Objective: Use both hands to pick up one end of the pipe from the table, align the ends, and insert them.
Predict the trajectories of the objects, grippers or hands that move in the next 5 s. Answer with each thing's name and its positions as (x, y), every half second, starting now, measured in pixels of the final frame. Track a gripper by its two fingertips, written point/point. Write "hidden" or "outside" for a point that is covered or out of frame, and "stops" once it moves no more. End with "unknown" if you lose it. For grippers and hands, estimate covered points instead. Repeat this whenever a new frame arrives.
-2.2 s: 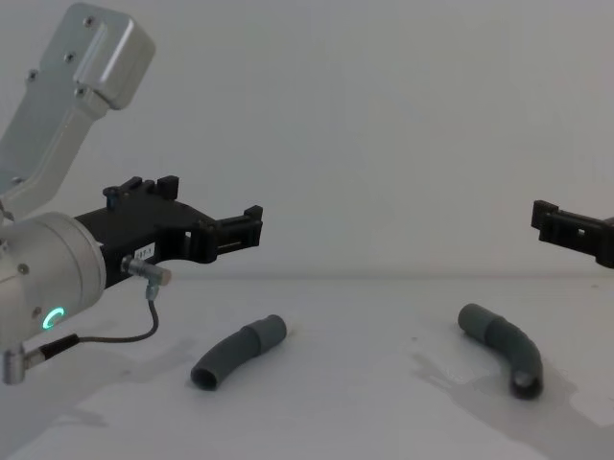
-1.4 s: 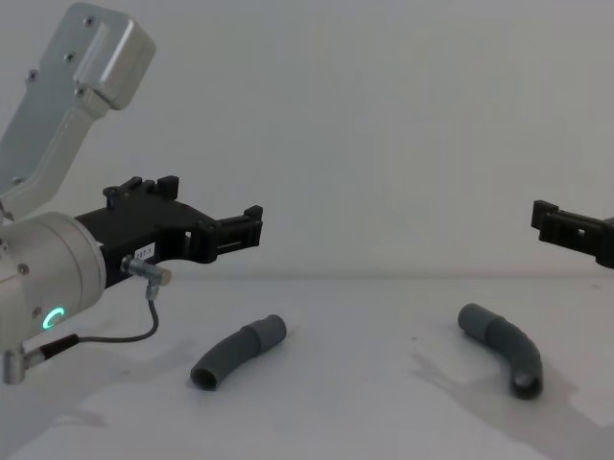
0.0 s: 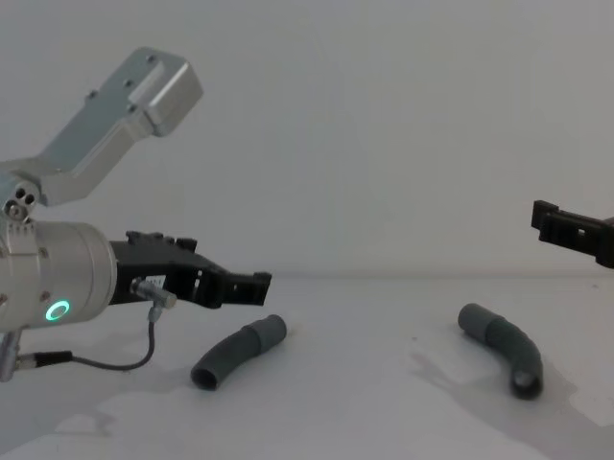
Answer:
robot's left gripper: (194, 246)/(265, 281) (192, 292)/(258, 325) (203, 307)/(268, 338) (208, 311)/(272, 341) (213, 308)/(277, 337) (215, 313)/(278, 341) (215, 322)/(276, 349) (228, 329)/(265, 346) (233, 333)/(255, 343) stops
robot's right gripper: (538, 212)/outside (538, 212)/outside (538, 212)/outside (538, 212)/outside (538, 212)/outside (538, 212)/outside (538, 212)/outside (538, 212)/outside (538, 212)/outside (536, 213)/outside (502, 250)/(583, 226)

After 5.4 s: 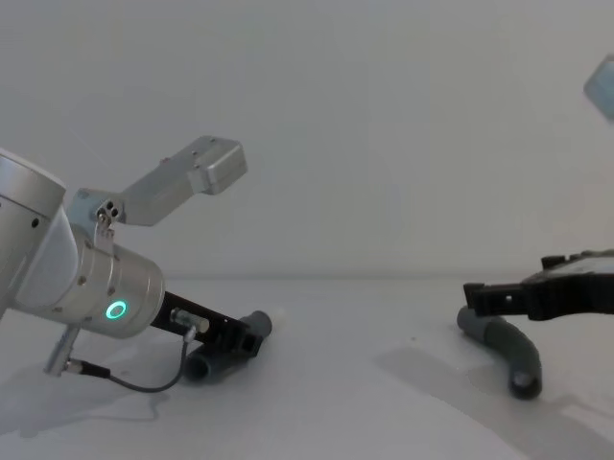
gray hose with white connector: (231, 342) (231, 342) (231, 342) (231, 342) (231, 342) (231, 342) (231, 342) (235, 339) (261, 293) (280, 248) (281, 229)
gray hose with open socket: (508, 345) (508, 345) (508, 345) (508, 345) (508, 345) (503, 345) (497, 344) (497, 342) (497, 306) (504, 278) (519, 281)
robot's left gripper: (233, 334)/(255, 344) (233, 334)/(255, 344) (233, 334)/(255, 344) (233, 334)/(255, 344) (233, 334)/(255, 344) (233, 334)/(255, 344) (233, 334)/(255, 344) (234, 333)/(257, 343) (266, 279)/(288, 291) (289, 233)/(310, 247) (290, 217)/(306, 233)
robot's right gripper: (472, 293)/(546, 264) (462, 316)/(530, 288) (464, 331)/(530, 305) (460, 347)/(526, 323) (457, 354)/(524, 333) (465, 353)/(510, 339) (480, 349)/(499, 343) (480, 348)/(498, 343) (478, 310)/(496, 303) (481, 277)/(497, 266) (493, 289)/(503, 272)

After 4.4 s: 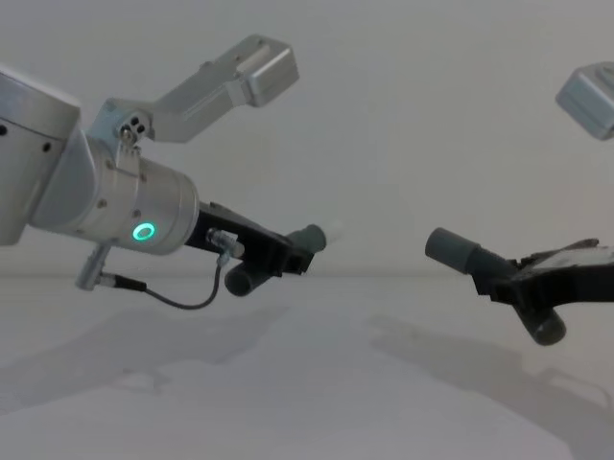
gray hose with white connector: (280, 255) (281, 229) (281, 228) (284, 237) (284, 250) (284, 260) (283, 267) stops
gray hose with open socket: (500, 279) (515, 277) (528, 291) (532, 298) (531, 302) (523, 299) (516, 294) (511, 291) (506, 287) stops
robot's left gripper: (286, 243)/(307, 256) (291, 218)/(308, 234) (294, 216)/(307, 234) (302, 226)/(308, 247) (304, 238)/(305, 261) (305, 250)/(303, 274) (304, 258)/(302, 282) stops
robot's right gripper: (480, 281)/(497, 271) (488, 282)/(501, 267) (503, 303)/(509, 282) (511, 313)/(514, 291) (511, 317)/(513, 295) (502, 316)/(504, 293) (492, 308)/(494, 284) (485, 304)/(487, 281) (481, 303)/(484, 280) stops

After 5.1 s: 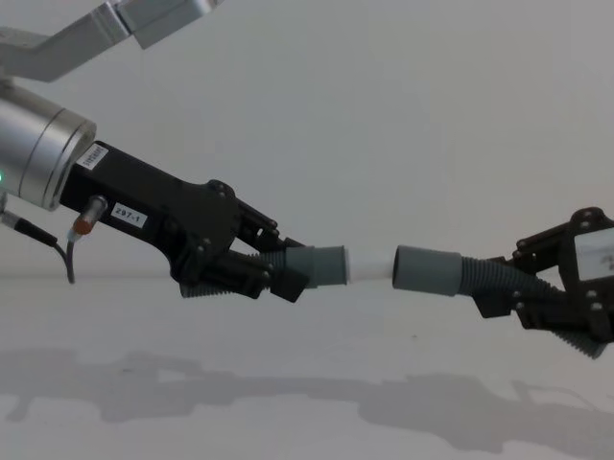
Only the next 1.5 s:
gray hose with white connector: (287, 269) (293, 272) (298, 277) (301, 278)
robot's left gripper: (308, 259)/(306, 283) (315, 263)/(312, 286) (320, 268)/(317, 292) (322, 269)/(320, 293)

